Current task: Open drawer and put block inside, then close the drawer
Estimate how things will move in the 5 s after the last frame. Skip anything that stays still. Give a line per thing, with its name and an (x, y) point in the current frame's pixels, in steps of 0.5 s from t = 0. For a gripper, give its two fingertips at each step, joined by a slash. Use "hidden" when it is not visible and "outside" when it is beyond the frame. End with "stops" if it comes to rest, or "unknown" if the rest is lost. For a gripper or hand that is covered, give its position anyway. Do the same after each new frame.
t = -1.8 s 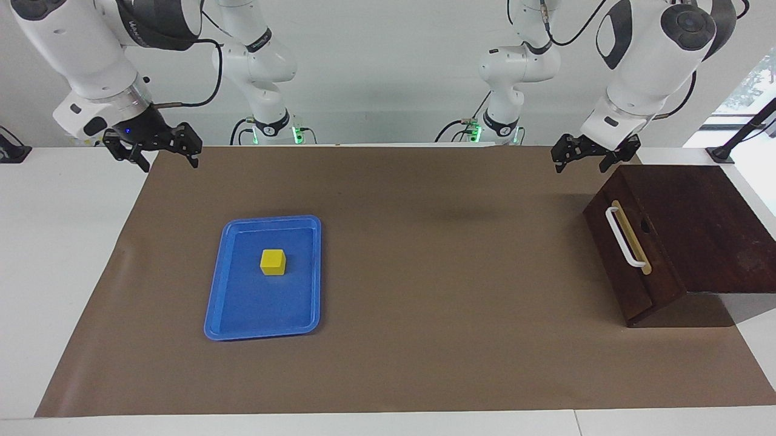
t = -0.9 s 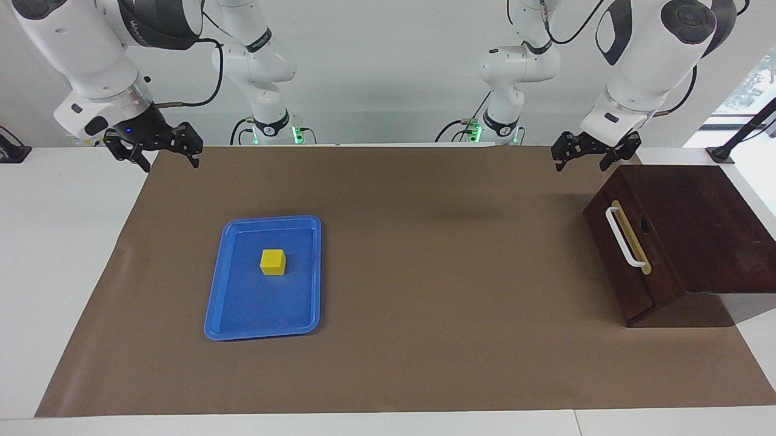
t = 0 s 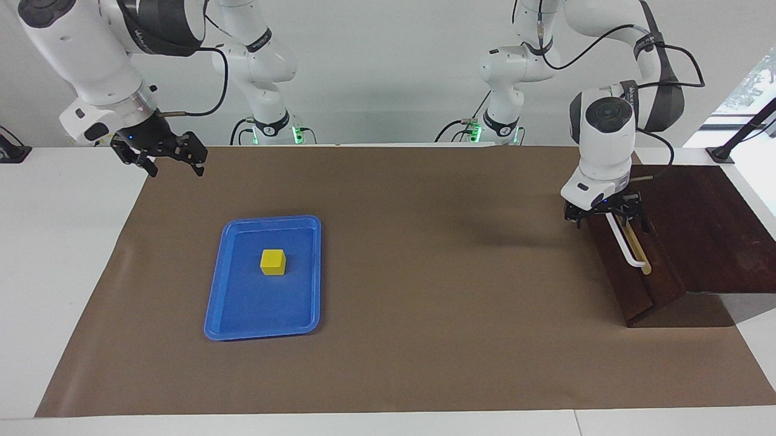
yellow block: (273, 262) (273, 262) (273, 262) (273, 262) (273, 262) (273, 262) (278, 262) (286, 255) (350, 236) (384, 225) (396, 222)
wooden drawer with white handle: (668, 240) (665, 240) (654, 240) (622, 240) (611, 240) stops
robot's left gripper: (580, 226)/(621, 224) (589, 242)/(629, 241) (567, 250)/(606, 246) (529, 249)/(566, 244) (522, 244)/(559, 238) (507, 208)/(538, 190) (465, 188)/(472, 159) (465, 209)/(456, 180) (453, 226)/(441, 197) (427, 230)/(416, 203) (419, 232)/(405, 205)
robot's right gripper: (158, 174)/(201, 174) (210, 205)/(230, 223) (248, 229)/(248, 256) (266, 245)/(262, 273) (270, 247)/(267, 276) (270, 248)/(266, 276) (276, 255)/(274, 272) (285, 248)/(284, 266) (344, 228)/(348, 246) (380, 217)/(385, 234) (391, 215)/(395, 233)

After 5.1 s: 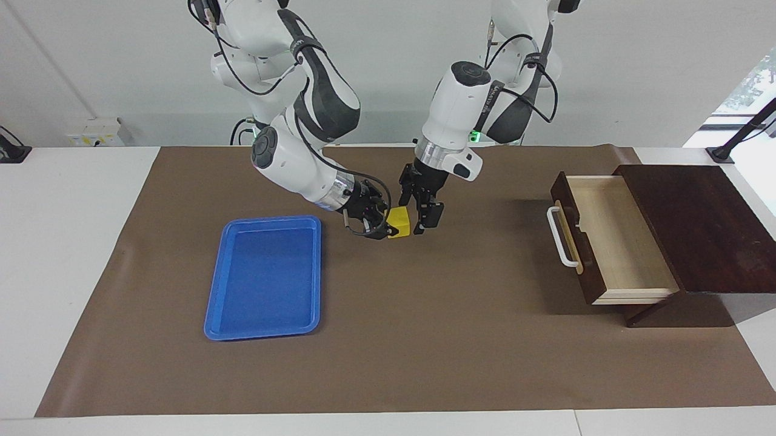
yellow block: (398, 222) (399, 222) (398, 223) (400, 224) (458, 216) (595, 210) (612, 228) (608, 242) (611, 240) hidden hidden
wooden drawer with white handle: (610, 240) (610, 240) (610, 240) (610, 240) (610, 240) (610, 240) (610, 240) (612, 239) (617, 238) (657, 238) (668, 239)
robot's left gripper: (418, 232)/(403, 206) (415, 237)/(400, 212) (408, 234)/(399, 217) (408, 233)/(399, 217) (503, 217)/(490, 200) (621, 215)/(605, 198) (624, 234)/(610, 218) (591, 236)/(576, 207) (567, 250)/(559, 221) (634, 246)/(625, 217) (627, 242)/(623, 213)
robot's right gripper: (392, 214)/(396, 232) (393, 214)/(397, 232) (392, 216)/(396, 234) (392, 211)/(395, 238) (391, 208)/(394, 240) (361, 215)/(359, 249) (281, 209)/(287, 240) (203, 199)/(232, 214) (144, 165)/(187, 165) (130, 164)/(177, 159) (141, 171)/(186, 169)

